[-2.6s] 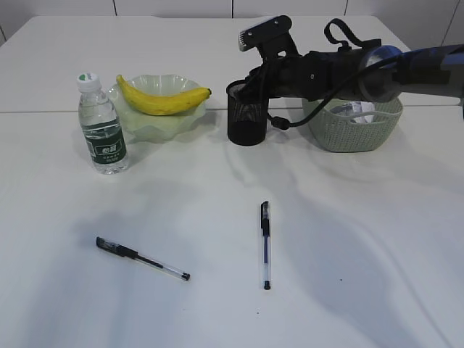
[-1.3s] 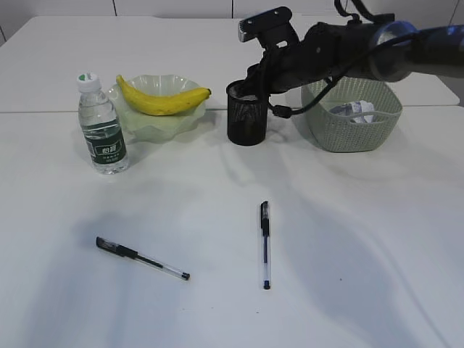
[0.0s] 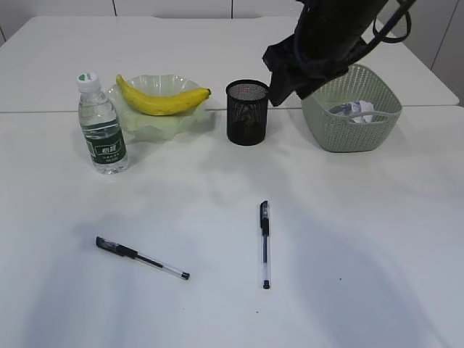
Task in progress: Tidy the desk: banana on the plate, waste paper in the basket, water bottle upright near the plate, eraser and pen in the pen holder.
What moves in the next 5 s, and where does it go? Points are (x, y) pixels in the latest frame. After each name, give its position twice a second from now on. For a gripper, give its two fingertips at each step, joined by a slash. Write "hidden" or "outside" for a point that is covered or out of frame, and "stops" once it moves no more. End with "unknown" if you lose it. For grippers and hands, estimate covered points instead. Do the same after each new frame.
clear pen with black cap: (265, 245) (265, 245) (265, 245) (265, 245) (265, 245) (265, 245) (265, 245) (265, 245) (274, 246) (285, 244) (291, 223)
robot's right gripper: (275, 99)/(298, 94) (285, 126)/(311, 121) (272, 164)/(299, 161) (260, 199)/(286, 195) (257, 210)/(282, 206) (255, 209)/(280, 205) (258, 212)/(277, 209) (257, 211)/(277, 208) (260, 216)/(276, 213) (269, 215)/(274, 214) (271, 206)/(276, 205)

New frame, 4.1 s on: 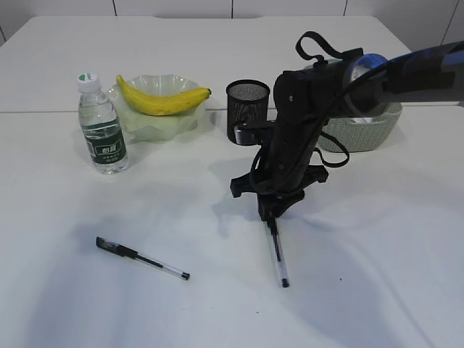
clear pen with black cap: (277, 246) (287, 244) (292, 213) (293, 164) (287, 122) (268, 81) (262, 55) (253, 48) (246, 50) (241, 45) (246, 51)
robot's right gripper: (263, 215)/(275, 213) (270, 215)/(274, 214) (270, 191)/(275, 189) (270, 129)/(275, 127) (268, 84)/(272, 83) (252, 38)/(256, 37) (256, 10)/(261, 9) (245, 10)/(250, 9) (246, 23)/(250, 22) (241, 17)/(245, 16) (248, 25)/(252, 24)

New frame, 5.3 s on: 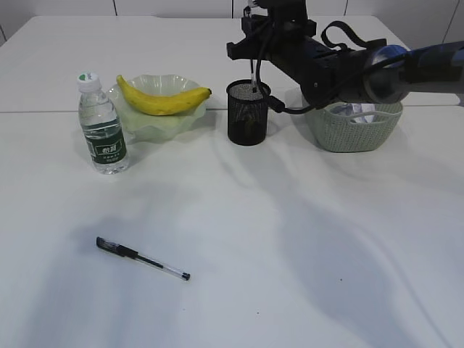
clear pen with black cap: (252, 50) (248, 85) (247, 109) (249, 115) stops
robot's left gripper: outside outside outside outside outside outside outside/(1, 172) outside/(3, 169) outside/(4, 165) outside/(10, 169) (5, 202)/(38, 195)
robot's right gripper: (250, 25)/(254, 23) (248, 25)/(256, 23) (246, 26)/(258, 22) (245, 35)/(259, 30) (255, 2)/outside outside (273, 27)/(291, 19) (257, 86)/(274, 74) (266, 113)/(282, 101) (285, 180)/(299, 168) (301, 221)/(314, 207)

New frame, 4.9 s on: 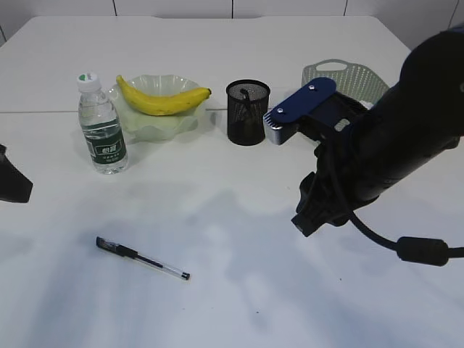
clear pen with black cap: (143, 259) (143, 259) (143, 259) (143, 259) (143, 259) (143, 259) (143, 259) (143, 259) (145, 256) (149, 251) (149, 246)
robot's left gripper: outside/(27, 188) (27, 208)/(58, 201) (47, 177)/(70, 185) (64, 187)/(70, 210) (88, 196)/(84, 224) (105, 211)/(98, 237) (115, 230)/(109, 255) (117, 236)/(110, 261) (115, 244)/(113, 254) (116, 249)/(115, 253) (115, 244)/(114, 248)
robot's right gripper: (304, 215)/(317, 201) (296, 228)/(309, 214) (293, 233)/(305, 219) (294, 238)/(306, 223) (292, 239)/(304, 224) stops

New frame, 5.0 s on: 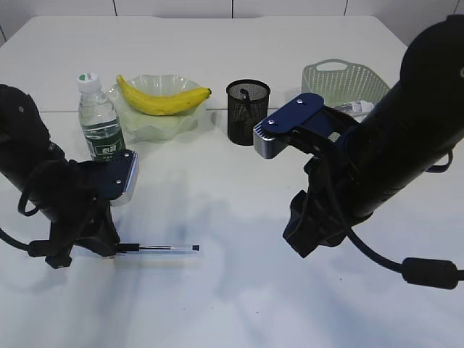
clear pen with black cap: (149, 248) (148, 228) (145, 199) (151, 189) (163, 192) (172, 190) (174, 182) (176, 178) (177, 177) (182, 179) (184, 180)
robot's left gripper: (115, 246)/(114, 250) (112, 227)/(111, 232) (105, 202)/(104, 207) (111, 184)/(110, 190) (121, 191)/(119, 197) (123, 185)/(122, 192) (126, 176)/(124, 182) (127, 171)/(126, 177) (128, 171)/(127, 177) (134, 173)/(132, 179) (134, 173)/(132, 179)
robot's right gripper: (291, 241)/(303, 226) (280, 211)/(290, 194) (276, 185)/(289, 162) (260, 151)/(272, 126) (239, 104)/(255, 92) (212, 139)/(227, 131) (200, 143)/(216, 136) (167, 180)/(184, 169) (158, 178)/(175, 168) (153, 180)/(170, 170) (155, 181)/(170, 172)

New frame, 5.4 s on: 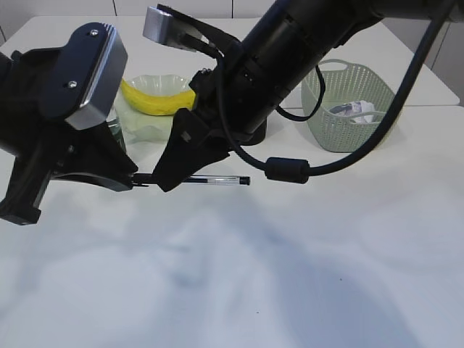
clear pen with black cap: (185, 180) (185, 179) (185, 179) (186, 179) (200, 168) (227, 144) (234, 94) (254, 37) (273, 23) (262, 36) (259, 39)
robot's left gripper: (134, 173)/(132, 179) (134, 172)/(133, 178) (134, 172)/(133, 178) (140, 164)/(137, 180) (142, 157)/(138, 184) (133, 131)/(134, 170) (132, 127)/(137, 165) stops
robot's right gripper: (162, 181)/(171, 175) (165, 179)/(169, 176) (166, 179)/(168, 177) (166, 179)/(169, 177) (174, 173)/(176, 171) (220, 143)/(223, 142) (228, 93)/(231, 92) (248, 22)/(251, 22) (270, 22)/(274, 21) (259, 40)/(262, 39) (258, 40)/(261, 39)

